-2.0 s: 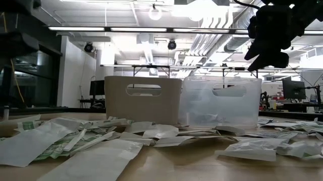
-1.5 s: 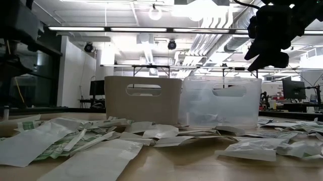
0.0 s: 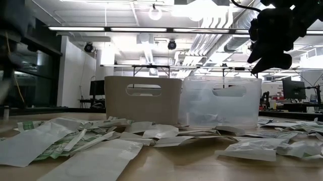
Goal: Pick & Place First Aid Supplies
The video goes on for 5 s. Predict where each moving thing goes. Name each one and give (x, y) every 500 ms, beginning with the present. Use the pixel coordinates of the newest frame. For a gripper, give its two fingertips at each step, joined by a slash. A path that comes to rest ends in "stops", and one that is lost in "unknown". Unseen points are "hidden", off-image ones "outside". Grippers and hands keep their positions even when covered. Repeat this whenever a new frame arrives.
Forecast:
white bandage packet: (1, 92) (11, 8) hidden (175, 16) (161, 61) hidden hidden hidden hidden hidden hidden
robot's left gripper: outside (3, 11)/(3, 11) outside (170, 34)/(170, 34) (152, 75)/(152, 75) (149, 81)/(152, 79) (147, 64)/(149, 60) (108, 41)/(103, 34) (71, 54)/(57, 42) (53, 92)/(15, 67) (39, 116)/outside

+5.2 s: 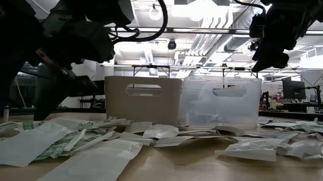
green-printed bandage packet: (7, 127) (7, 127) (7, 127) (7, 127) (9, 119) (26, 79) (43, 39) (74, 44) (107, 60) (140, 75) (146, 90)
robot's left gripper: (37, 121)/outside (27, 131)/outside (19, 133)/outside outside outside outside (38, 20)/(38, 20) (114, 36)/(114, 36) (152, 53)/(152, 53) (145, 70)/(145, 70) (144, 85)/(144, 85)

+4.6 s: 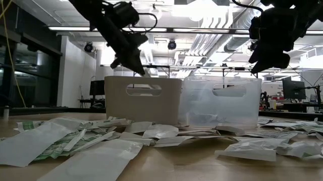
green-printed bandage packet: (147, 78) (146, 90) hidden hidden hidden hidden hidden hidden hidden hidden hidden
robot's left gripper: (144, 74)/(144, 74) (144, 85)/(144, 85) (142, 80)/(146, 78) (123, 57)/(124, 54) (119, 44)/(112, 39) (126, 49)/(109, 43) (145, 56)/(129, 59) (139, 77)/(128, 79) (123, 85)/(116, 87) (121, 112)/(95, 125) (125, 112)/(111, 125)
robot's right gripper: (250, 63)/(252, 72) (250, 63)/(252, 72) (250, 63)/(252, 72) (250, 63)/(252, 72) (250, 63)/(252, 72) (250, 63)/(252, 73) (252, 64)/(254, 73) (254, 64)/(255, 73) (257, 64)/(256, 74) stops

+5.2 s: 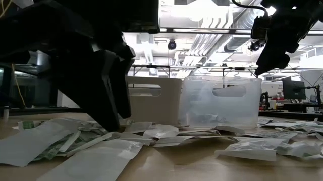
green-printed bandage packet: (114, 123) (115, 124) (123, 124) (141, 71) (159, 19) (159, 37) (156, 71) hidden hidden hidden hidden
creased white bandage packet: (160, 131) (160, 131) (169, 133) stops
white bandage packet: (139, 127) (139, 128) (152, 128) (159, 128) (167, 127) stops
robot's left gripper: (126, 115)/(113, 127) (118, 121)/(111, 127) (112, 125)/(111, 125) (139, 43)/(139, 43) outside (160, 30)/(160, 30) (159, 67)/(159, 67) (151, 89)/(151, 89) (152, 91)/(151, 92) (153, 84)/(151, 85) (156, 64)/(155, 63)
robot's right gripper: (258, 65)/(256, 74) (258, 65)/(256, 74) (258, 65)/(256, 74) (258, 65)/(256, 74) (258, 65)/(256, 74) (258, 65)/(256, 74) (254, 67)/(255, 75) (252, 68)/(254, 75) (252, 68)/(254, 75) (246, 67)/(251, 74) (245, 65)/(247, 71)

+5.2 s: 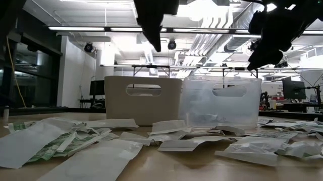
robot's left gripper: (159, 52)/(159, 50) (132, 50)/(137, 45) (90, 67)/(96, 60) (69, 108)/(71, 98) (66, 122)/(66, 112) (63, 126)/(66, 113) (63, 126)/(71, 110) (68, 126)/(78, 113) (69, 124)/(79, 109) (72, 122)/(82, 108) (74, 130)/(84, 115)
robot's right gripper: (250, 61)/(248, 69) (257, 56)/(251, 64) (259, 55)/(252, 64) (255, 53)/(251, 64) (253, 53)/(250, 64) stops

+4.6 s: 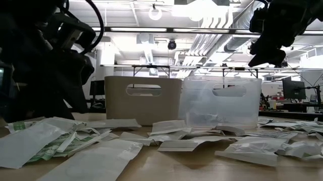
long white bandage packet: (112, 124) (113, 124) (112, 124) (108, 109) (118, 75) (131, 36) (135, 51) (139, 69) (143, 90) hidden hidden
robot's left gripper: (71, 125)/(81, 110) (74, 129)/(83, 116) (76, 124)/(76, 124) (86, 98)/(87, 98) (73, 78)/(73, 78) (108, 35)/(108, 35) (126, 44)/(126, 44) (131, 62)/(131, 62) (142, 85)/(142, 85) (142, 85)/(143, 86) (145, 84)/(147, 83)

